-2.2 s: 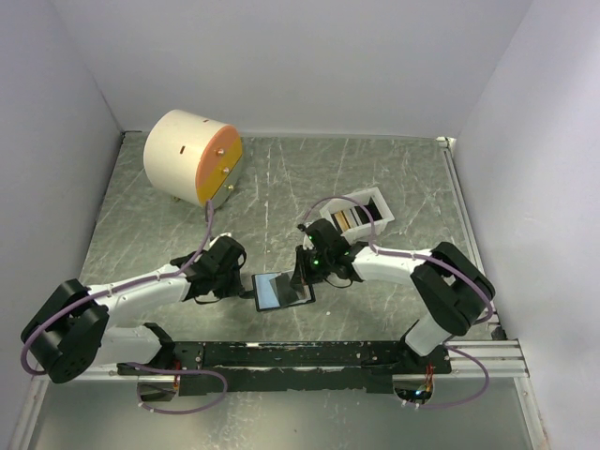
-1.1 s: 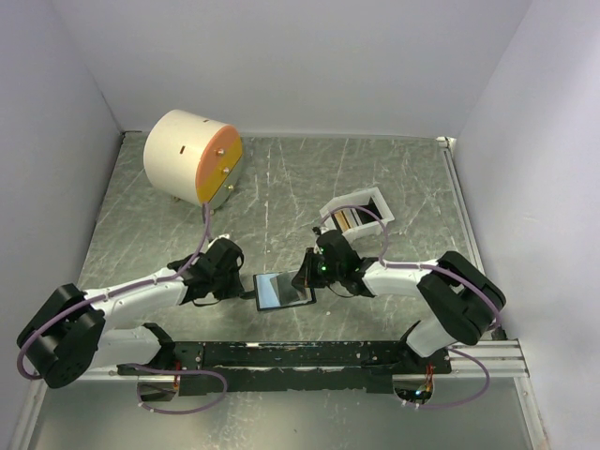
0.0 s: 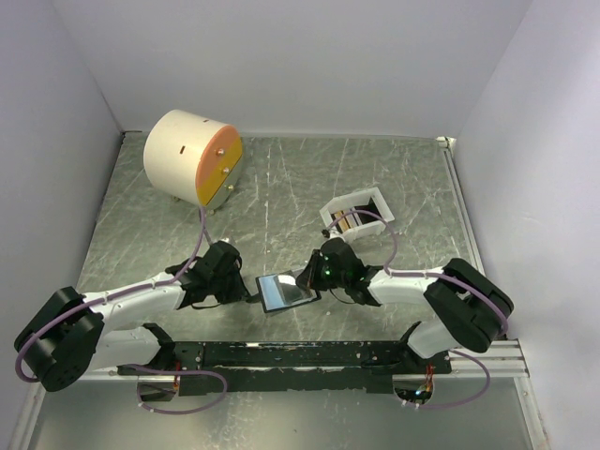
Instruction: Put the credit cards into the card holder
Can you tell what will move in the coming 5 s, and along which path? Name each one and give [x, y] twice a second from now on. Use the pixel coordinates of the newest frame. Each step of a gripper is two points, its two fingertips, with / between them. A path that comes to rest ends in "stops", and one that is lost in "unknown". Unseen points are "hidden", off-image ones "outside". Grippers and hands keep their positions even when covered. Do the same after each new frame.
black credit card: [291, 289] [282, 291] [277, 292] [272, 295] [266, 294] stops
robot's left gripper: [250, 297]/[250, 297] [251, 297]/[251, 297] [251, 297]/[251, 297] [248, 297]/[249, 297] [234, 291]/[241, 288] [246, 280]/[258, 275] [248, 286]/[262, 280] [251, 287]/[266, 280] [252, 289]/[266, 281] [255, 288]/[269, 280] [256, 288]/[270, 280]
robot's right gripper: [296, 280]/[298, 280] [291, 285]/[294, 285] [282, 287]/[288, 288] [278, 293]/[282, 293] [278, 290]/[284, 290] [274, 289]/[279, 289] stops

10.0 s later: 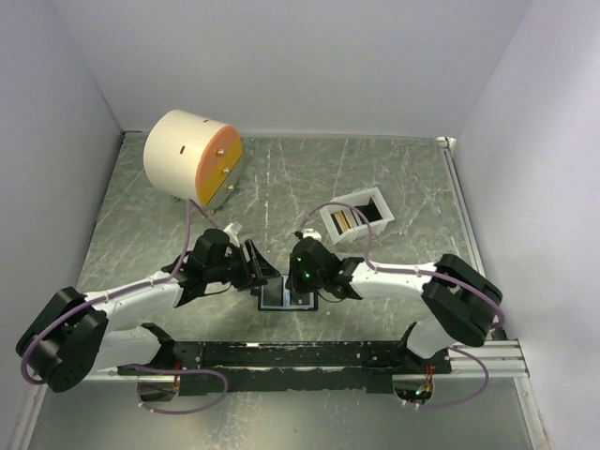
black credit card: [273, 292] [273, 292] [273, 292] [273, 292] [273, 292] [273, 292] [273, 291] [273, 291] [275, 290] [279, 290] [291, 290]
robot's left gripper: [267, 282]/[280, 274] [265, 279]/[279, 271] [256, 276]/[270, 267] [262, 279]/[275, 271] [261, 282]/[275, 273] [261, 282]/[276, 273] [261, 283]/[276, 275] [263, 283]/[277, 274] [267, 282]/[280, 272] [271, 283]/[284, 274] [279, 281]/[291, 272]

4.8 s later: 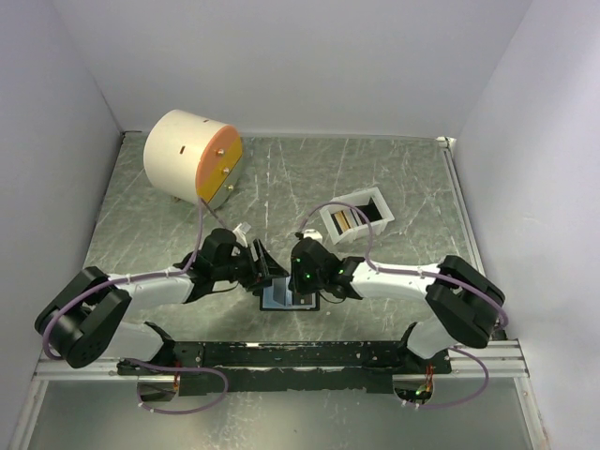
black credit card: [286, 290] [302, 291] stops
robot's left gripper: [275, 283]/[288, 275] [287, 283]/[299, 275] [285, 279]/[299, 273] [249, 285]/[268, 280] [239, 291]/[259, 287] [245, 292]/[263, 289] [249, 292]/[264, 289] [249, 292]/[265, 289] [251, 293]/[266, 290] [251, 292]/[266, 289] [250, 283]/[266, 279]
robot's right gripper: [290, 286]/[294, 286] [316, 272]/[325, 271] [316, 247]/[329, 246] [337, 220]/[354, 218] [358, 200]/[371, 197] [367, 205]/[377, 201] [371, 205]/[379, 201] [376, 202]/[378, 201] [375, 201]/[376, 200] [373, 193]/[374, 193] [370, 185]/[372, 185]

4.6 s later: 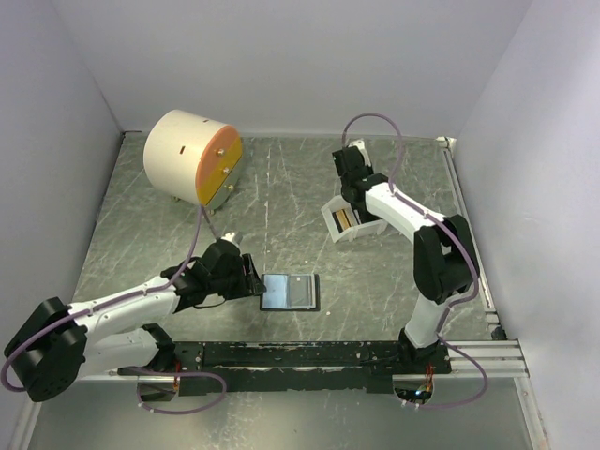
black credit card: hidden hidden [328, 233] [314, 253] [299, 273] [289, 286] [288, 289] stops
robot's left gripper: [251, 292]/[266, 288] [250, 279]/[266, 275] [253, 274]/[264, 272] [259, 286]/[264, 285] [251, 296]/[258, 295] [254, 299]/[260, 298] [248, 297]/[256, 295] [249, 298]/[252, 298] [250, 299]/[253, 298] [254, 300]/[254, 300] [257, 302]/[258, 301]
robot's right gripper: [373, 192]/[374, 192] [367, 184]/[369, 183] [334, 220]/[335, 220] [311, 254]/[313, 254] [302, 265]/[303, 265] [292, 274]/[293, 274] [293, 280]/[295, 280] stops

